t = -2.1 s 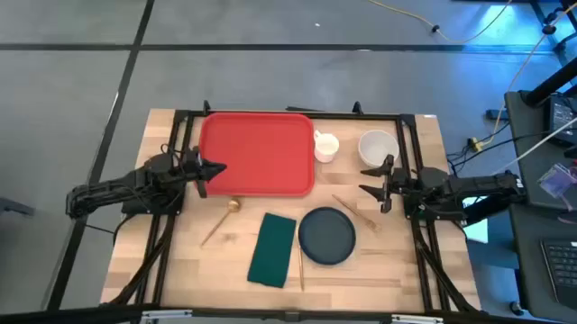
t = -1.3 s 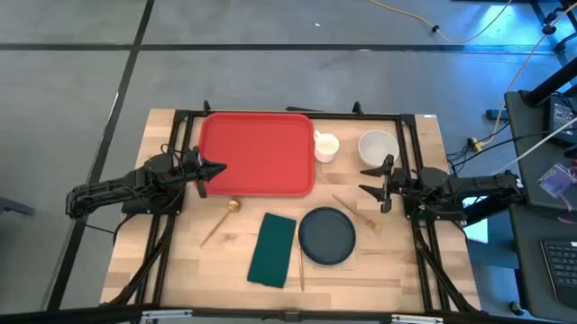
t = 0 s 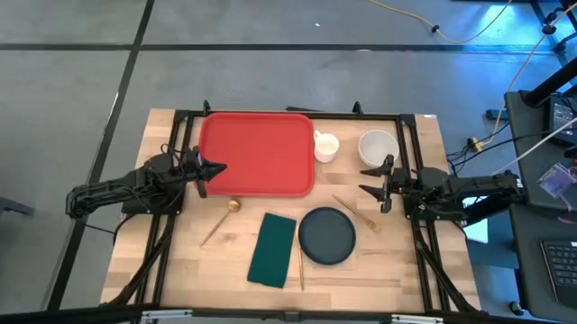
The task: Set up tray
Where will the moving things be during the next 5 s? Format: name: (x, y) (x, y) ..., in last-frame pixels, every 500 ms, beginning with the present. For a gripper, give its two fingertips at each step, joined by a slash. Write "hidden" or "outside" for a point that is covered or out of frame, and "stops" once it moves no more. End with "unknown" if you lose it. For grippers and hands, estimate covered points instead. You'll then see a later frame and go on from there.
robot's right gripper: (359, 185)/(360, 172) (359, 185)/(360, 172) (359, 185)/(360, 172) (359, 185)/(360, 172) (359, 185)/(360, 173) (359, 185)/(360, 173) (359, 185)/(360, 174) (357, 187)/(357, 178) (350, 183)/(353, 174) (338, 184)/(343, 173) (332, 151)/(341, 144)

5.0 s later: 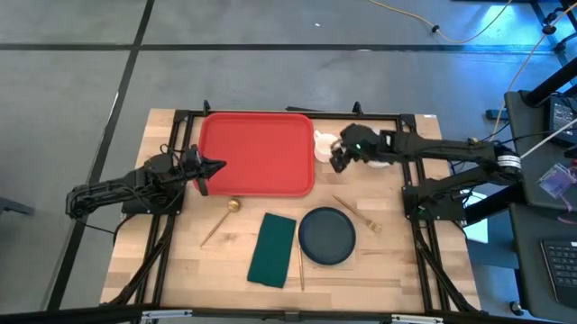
white cup: (325, 147) (325, 147) (325, 147) (326, 144) (317, 134) (298, 124) stops
robot's right gripper: (332, 151)/(341, 144) (334, 138)/(341, 134) (334, 140)/(341, 136) (337, 138)/(337, 137) (326, 118)/(326, 118) (306, 120)/(306, 120) (303, 117)/(303, 117) (306, 117)/(306, 117) (306, 117)/(306, 117) (303, 114)/(306, 112) (304, 131)/(306, 128)

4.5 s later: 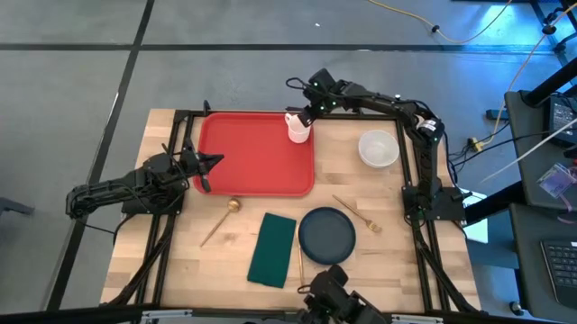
dark round plate: (326, 236) (326, 236) (326, 236) (326, 236) (326, 236) (326, 236) (324, 237) (310, 229) (288, 206) (269, 159) (273, 160)
robot's right gripper: (303, 114)/(306, 112) (304, 131)/(306, 128) (327, 196)/(328, 192) (328, 203)/(329, 199) (325, 210)/(325, 206) (322, 212)/(322, 207) (322, 211)/(322, 210) (321, 210)/(321, 210) (287, 171)/(287, 171) (278, 131)/(278, 131) (281, 136)/(281, 136)

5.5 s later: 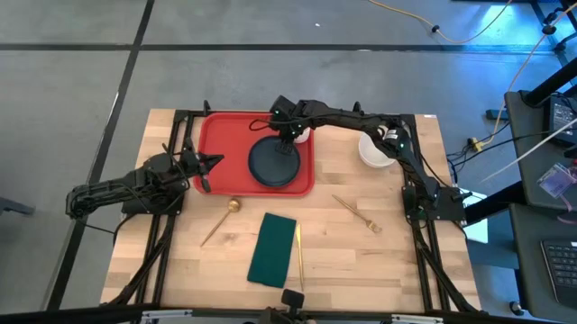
robot's right gripper: (281, 138)/(281, 138) (280, 140)/(281, 136) (282, 134)/(284, 129) (271, 157)/(271, 154) (272, 163)/(272, 161) (275, 163)/(275, 163) (301, 164)/(301, 163) (319, 148)/(319, 146) (368, 145)/(370, 143) (381, 137)/(393, 136) (392, 140)/(405, 141)

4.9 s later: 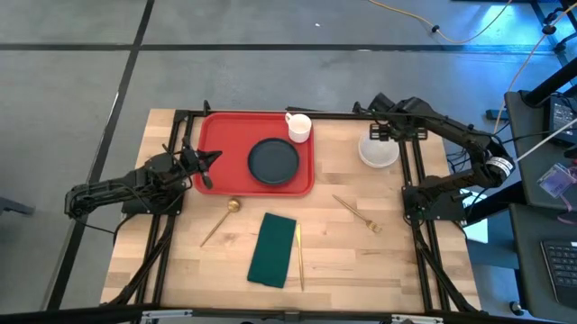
white bowl: (379, 148) (379, 148) (377, 150) (369, 152) (351, 140) (305, 128) (272, 139) (273, 144) (273, 150) (274, 154) (274, 155)
robot's right gripper: (389, 138)/(403, 138) (393, 155)/(405, 155) (388, 159)/(397, 160) (389, 156)/(390, 156) (370, 137)/(370, 137) (314, 115)/(314, 114) (278, 132)/(278, 132) (283, 144)/(283, 143) stops

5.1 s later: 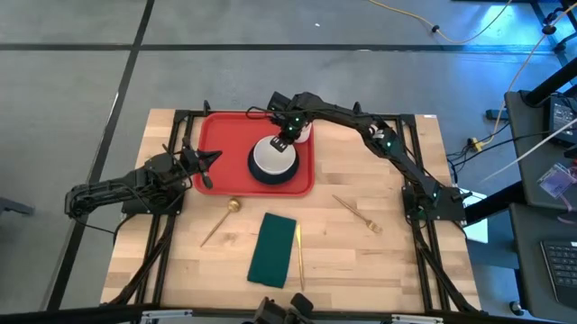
robot's left gripper: (222, 152)/(222, 152) (222, 152)/(222, 152) (222, 152)/(222, 152) (222, 152)/(222, 152) (222, 152)/(222, 152) (222, 152)/(222, 152) (225, 157)/(226, 161) (225, 157)/(228, 167) (228, 163)/(229, 173) (242, 173)/(243, 184) (263, 202)/(261, 212)
robot's right gripper: (284, 144)/(285, 144) (283, 145)/(285, 143) (281, 145)/(285, 142) (280, 145)/(285, 141) (275, 136)/(279, 131) (269, 135)/(273, 129) (271, 159)/(274, 152) (283, 134)/(287, 126) (306, 138)/(312, 131) (316, 150)/(322, 144) (316, 166)/(321, 160)

